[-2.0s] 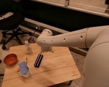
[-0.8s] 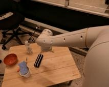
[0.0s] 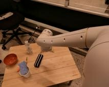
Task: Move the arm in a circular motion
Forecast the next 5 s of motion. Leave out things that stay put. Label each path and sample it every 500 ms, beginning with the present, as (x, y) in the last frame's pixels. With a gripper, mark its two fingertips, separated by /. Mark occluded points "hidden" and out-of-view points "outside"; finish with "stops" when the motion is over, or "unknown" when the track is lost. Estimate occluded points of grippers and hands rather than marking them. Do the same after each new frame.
robot's right gripper: (41, 53)/(53, 51) (41, 53)/(53, 51) (41, 53)/(53, 51) (41, 53)/(53, 51) (40, 52)/(53, 50) (32, 42)/(44, 39) (40, 34)/(52, 32) (56, 37)/(68, 37) (51, 50)/(63, 46) (35, 60)/(48, 53) (26, 46)/(37, 40)

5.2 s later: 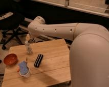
robot's right gripper: (26, 40)/(37, 35) (39, 32)/(50, 28) (56, 36)/(66, 35) (58, 48)/(70, 47) (46, 55)/(58, 51) (22, 52)/(34, 44) (26, 37)/(37, 31) (46, 30)/(57, 28) (62, 37)/(75, 36) (53, 53)/(65, 48) (35, 59)/(46, 50)

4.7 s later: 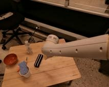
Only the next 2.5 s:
robot's right gripper: (45, 58)/(57, 51) (30, 52)/(40, 44) (31, 33)/(42, 27) (49, 29)/(60, 26) (64, 36)/(76, 35) (57, 43)/(70, 43)

